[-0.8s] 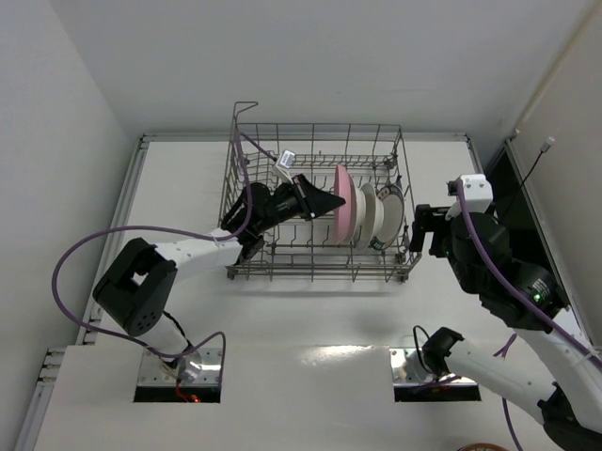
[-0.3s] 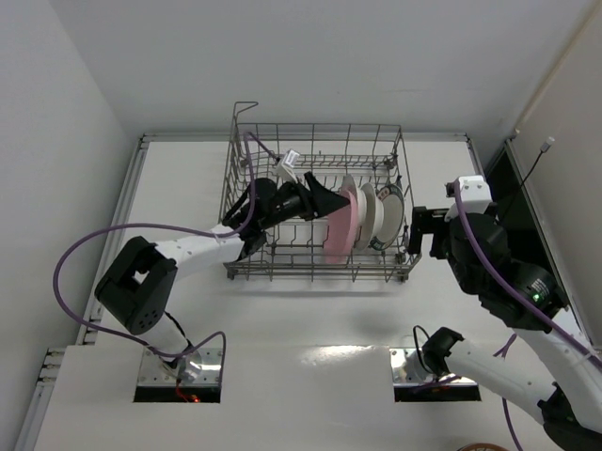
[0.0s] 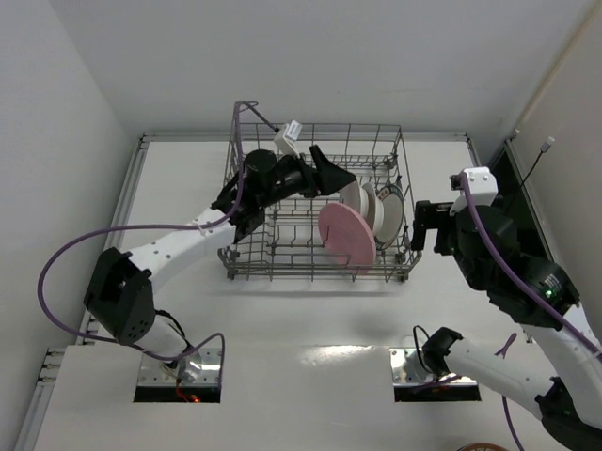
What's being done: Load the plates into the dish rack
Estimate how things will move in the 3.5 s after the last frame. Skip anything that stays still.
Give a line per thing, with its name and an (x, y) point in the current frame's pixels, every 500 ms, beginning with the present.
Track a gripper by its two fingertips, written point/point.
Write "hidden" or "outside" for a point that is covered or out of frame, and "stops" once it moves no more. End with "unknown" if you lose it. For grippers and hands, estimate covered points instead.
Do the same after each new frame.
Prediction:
pink plate: (347, 238) (347, 238) (347, 238) (345, 232) (343, 220) (341, 211) stops
robot's left gripper: (335, 177)/(354, 175) (329, 167)/(354, 170) (329, 211)/(354, 206) (349, 208)/(363, 202) (357, 196)/(359, 194) (351, 184)/(353, 183) (342, 184)/(346, 182) (332, 165)/(344, 162)
robot's right gripper: (415, 220)/(463, 217) (391, 231)/(434, 222) (398, 239)/(441, 232) (412, 250)/(456, 244) (417, 252)/(461, 248) (418, 252)/(463, 248) (419, 254)/(464, 249) (407, 251)/(451, 246)

